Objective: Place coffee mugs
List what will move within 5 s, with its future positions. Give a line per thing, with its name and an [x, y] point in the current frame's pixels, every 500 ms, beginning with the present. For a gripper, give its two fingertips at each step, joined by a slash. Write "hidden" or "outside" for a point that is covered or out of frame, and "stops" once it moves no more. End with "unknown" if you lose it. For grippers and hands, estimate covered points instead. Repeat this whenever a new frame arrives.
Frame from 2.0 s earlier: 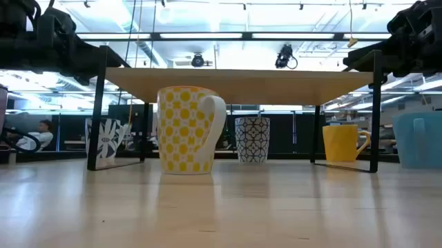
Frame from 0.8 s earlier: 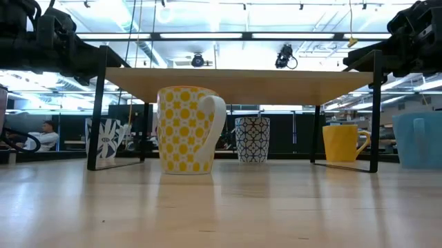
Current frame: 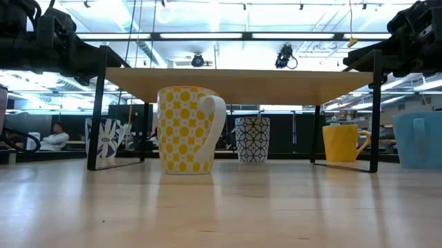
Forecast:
robot's right gripper: [346, 56]/[341, 62] [346, 52]/[341, 59] [352, 9]/[346, 21] outside/[349, 16] [351, 19]/[360, 30] [333, 30]/[344, 37] [315, 63]/[326, 69] [318, 88]/[330, 91] [323, 107]/[334, 107] [334, 127]/[342, 125] [339, 138]/[345, 136]

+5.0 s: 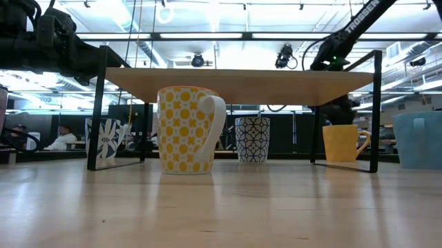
plain yellow mug: [343, 143] [342, 143] [330, 127] [312, 88] [295, 60] [290, 46] [299, 54] [302, 61] [303, 66] stops
robot's right gripper: [339, 138]/[345, 136] [341, 137]/[342, 137] [331, 117]/[332, 117] [312, 76]/[312, 76] [293, 56]/[293, 57] [286, 42]/[285, 43] [293, 54]/[292, 55] [298, 64]/[297, 65] [298, 64]/[296, 66] [295, 64]/[291, 67] [294, 63]/[290, 67]

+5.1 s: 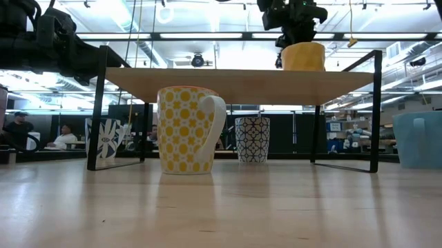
white mug with dark lattice pattern: [252, 140] [252, 140] [252, 140] [252, 140] [252, 140] [252, 140] [252, 140] [252, 140] [252, 140] [252, 140] [249, 129]
robot's right gripper: [294, 63]/[290, 67] [295, 65]/[291, 68] [290, 51]/[286, 55] [260, 39]/[259, 41] [246, 49]/[247, 52] [249, 72]/[250, 74] [242, 99]/[243, 101] [245, 113]/[246, 114] [248, 124]/[249, 126] [248, 129]/[248, 130] [249, 125]/[249, 125]

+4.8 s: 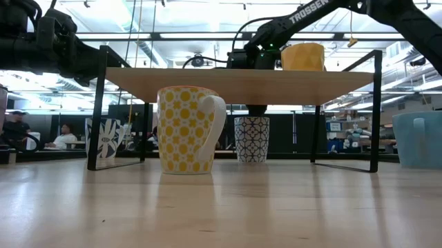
white mug with dark lattice pattern: [251, 140] [245, 112] [253, 75] [256, 68] stops
robot's right gripper: [248, 129]/[248, 129] [244, 101]/[244, 101] [250, 65]/[250, 65] [249, 50]/[249, 51] [251, 52]/[250, 53] [254, 62]/[254, 63] [253, 63]/[252, 64] [253, 64]/[252, 66] [254, 63]/[252, 67] [252, 62]/[250, 67] [252, 58]/[249, 63]

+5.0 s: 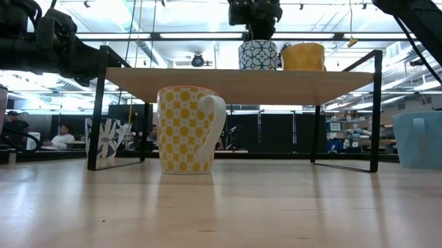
light blue mug: [421, 140] [421, 140] [421, 140] [421, 140] [421, 140] [421, 140] [421, 140] [421, 140] [422, 140] [425, 135] [426, 107]
robot's right gripper: [252, 58]/[249, 63] [257, 35]/[255, 41] outside [342, 6]/[344, 17] [393, 51]/[398, 56] [407, 85]/[412, 85] [412, 110]/[417, 107] [411, 123]/[417, 120] [417, 128]/[421, 126] [423, 127]/[424, 127] [422, 96]/[423, 96]

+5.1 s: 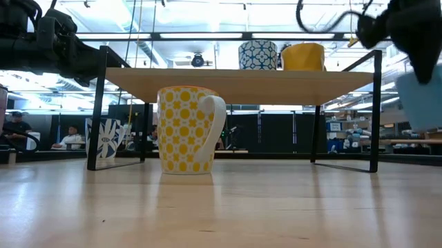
light blue mug: [425, 99] [399, 39] [374, 13] [356, 22] [338, 31] [329, 37] [327, 39] [324, 44] stops
robot's left gripper: [121, 66]/[119, 60] [121, 66]/[119, 60] [121, 66]/[119, 60] [121, 66]/[119, 60] [121, 66]/[119, 60] [121, 65]/[119, 60] [121, 65]/[119, 60] [121, 66]/[119, 60] [121, 66]/[119, 60] [120, 47]/[118, 40] outside
robot's right gripper: [426, 84]/[427, 84] [405, 4]/[405, 7] outside [330, 5]/[331, 8] [325, 13]/[326, 15] [322, 20]/[322, 23] [320, 20]/[321, 23] [318, 18]/[320, 24] [317, 16]/[319, 25] outside/[329, 1] outside

